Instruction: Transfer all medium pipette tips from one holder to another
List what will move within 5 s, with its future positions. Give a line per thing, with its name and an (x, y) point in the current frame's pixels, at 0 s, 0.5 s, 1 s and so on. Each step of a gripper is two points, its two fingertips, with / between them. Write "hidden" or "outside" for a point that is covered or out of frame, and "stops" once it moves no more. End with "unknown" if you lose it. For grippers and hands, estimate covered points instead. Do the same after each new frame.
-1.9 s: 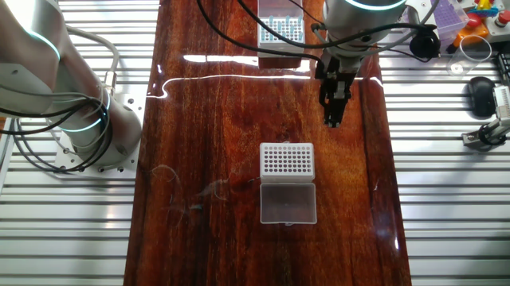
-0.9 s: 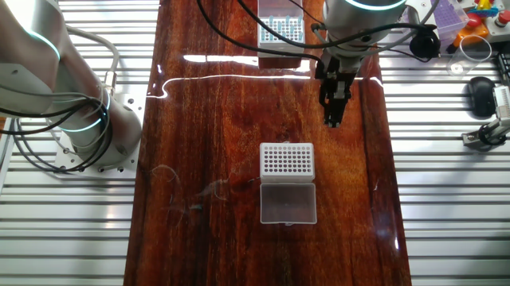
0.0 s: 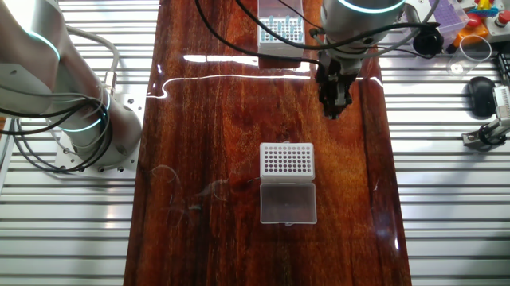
gripper: (323, 92)/(327, 114) (325, 102)/(325, 106) (325, 104)/(325, 104) (325, 104)/(325, 104) (324, 103)/(324, 103) (324, 102)/(324, 102) (329, 85)/(329, 85) (324, 72)/(324, 72) (322, 74)/(322, 74) stops

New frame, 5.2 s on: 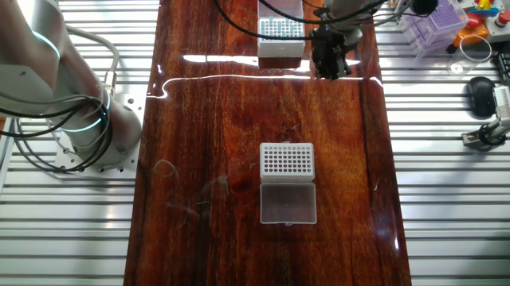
blue pipette tip: (300, 37) (300, 37) (300, 37) (300, 37) (300, 37) (300, 37) (299, 37) (298, 33) (299, 33) (302, 37) (296, 71)
gripper: (320, 75)/(320, 75) (324, 46)/(324, 46) (307, 30)/(308, 33) (300, 30)/(302, 36) (299, 32)/(301, 39) (298, 34)/(300, 40) (299, 36)/(300, 38) (299, 29)/(300, 31) (298, 22)/(299, 24) (304, 35)/(304, 37) (298, 66)/(299, 68)

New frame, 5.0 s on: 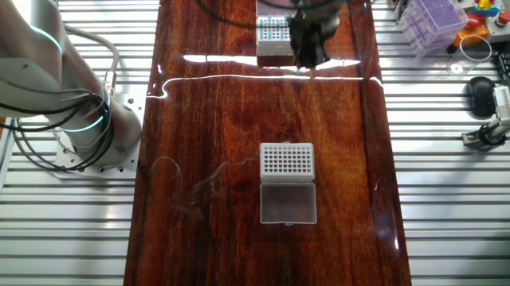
blue pipette tip: (296, 71) (294, 80) (294, 80) (293, 93) (290, 114) (287, 137) hidden hidden hidden hidden hidden
gripper: (298, 66)/(299, 68) (296, 72)/(297, 74) (295, 71)/(297, 73) (296, 72)/(296, 74) (293, 101)/(293, 103) (284, 144)/(285, 146) (277, 159)/(278, 162) stops

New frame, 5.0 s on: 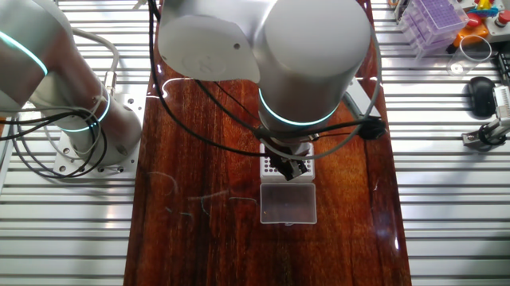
gripper: (278, 162)/(279, 164) (276, 162)/(277, 164) (276, 164)/(278, 166) (277, 165)/(279, 167) (284, 154)/(292, 169) (307, 120)/(310, 128) (310, 79)/(312, 86) (310, 66)/(313, 73) (311, 53)/(314, 59) (310, 20)/(313, 26) (306, 3)/(307, 9)

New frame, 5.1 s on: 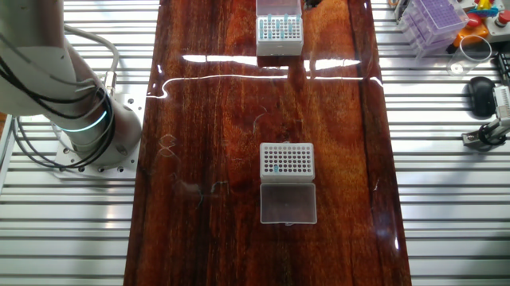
blue pipette tip: (297, 21) (297, 21) (297, 21) (297, 21) (297, 21) (297, 19) (298, 12) (299, 16) (297, 28) (296, 33) (292, 54)
gripper: (305, 3)/(306, 9) (303, 4)/(304, 10) (303, 8)/(305, 14) (299, 13)/(301, 19) (296, 16)/(299, 22) (298, 15)/(299, 17) (299, 5)/(300, 7) (303, 7)/(303, 9) (297, 27)/(298, 29) (298, 28)/(299, 30) (295, 47)/(296, 50)

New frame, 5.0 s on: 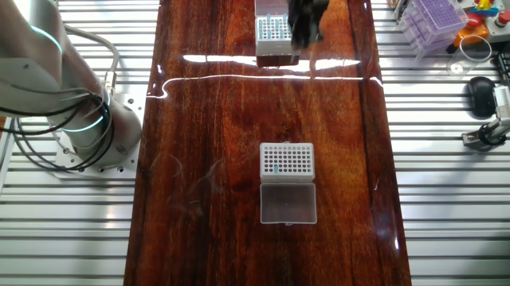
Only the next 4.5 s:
blue pipette tip: (292, 54) (283, 91) (284, 109) (284, 127) (283, 141) hidden hidden hidden hidden hidden
gripper: (295, 47)/(296, 50) (284, 84)/(285, 86) (277, 101)/(278, 103) (289, 112)/(290, 115) (285, 138)/(286, 140) (279, 149)/(281, 152) (277, 155)/(278, 158) stops

